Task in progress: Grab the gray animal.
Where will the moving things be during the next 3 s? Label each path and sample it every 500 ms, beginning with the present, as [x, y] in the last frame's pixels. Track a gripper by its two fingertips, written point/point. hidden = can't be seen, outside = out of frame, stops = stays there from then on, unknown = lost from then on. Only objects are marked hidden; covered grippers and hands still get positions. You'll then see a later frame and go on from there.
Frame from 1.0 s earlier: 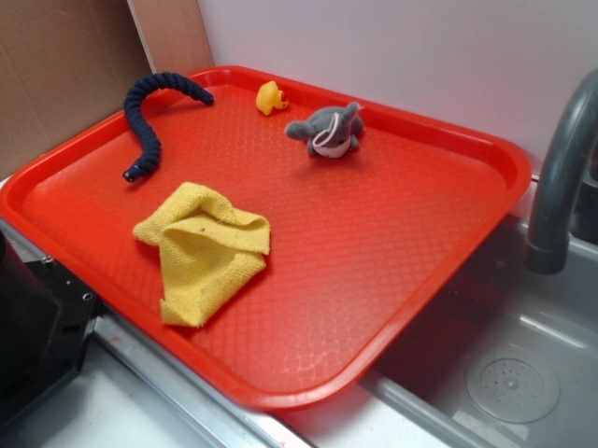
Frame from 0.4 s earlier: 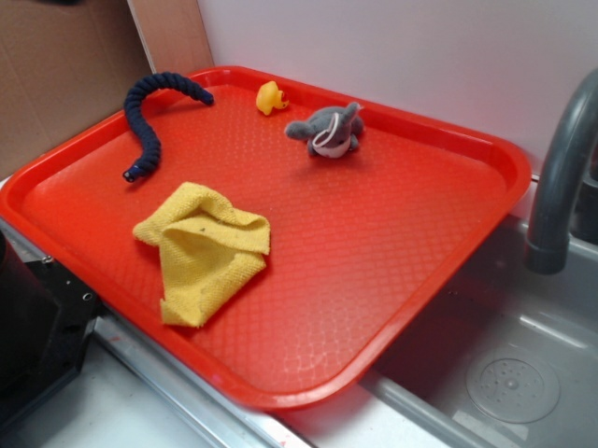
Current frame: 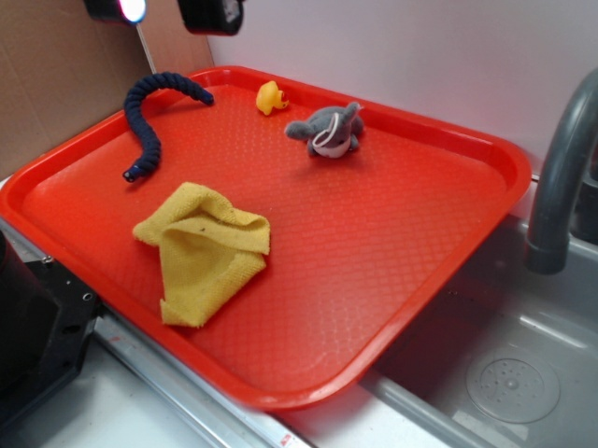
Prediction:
gray plush animal: [328, 131] [328, 131] [328, 131] [328, 131] [327, 131] [246, 96] [121, 34]
robot's right gripper: [138, 26]/[215, 32] [142, 26]/[219, 31] [250, 86]/[322, 79] [288, 102]/[356, 95] [311, 151]/[370, 145] [260, 128]/[307, 141] [141, 55]/[182, 74]

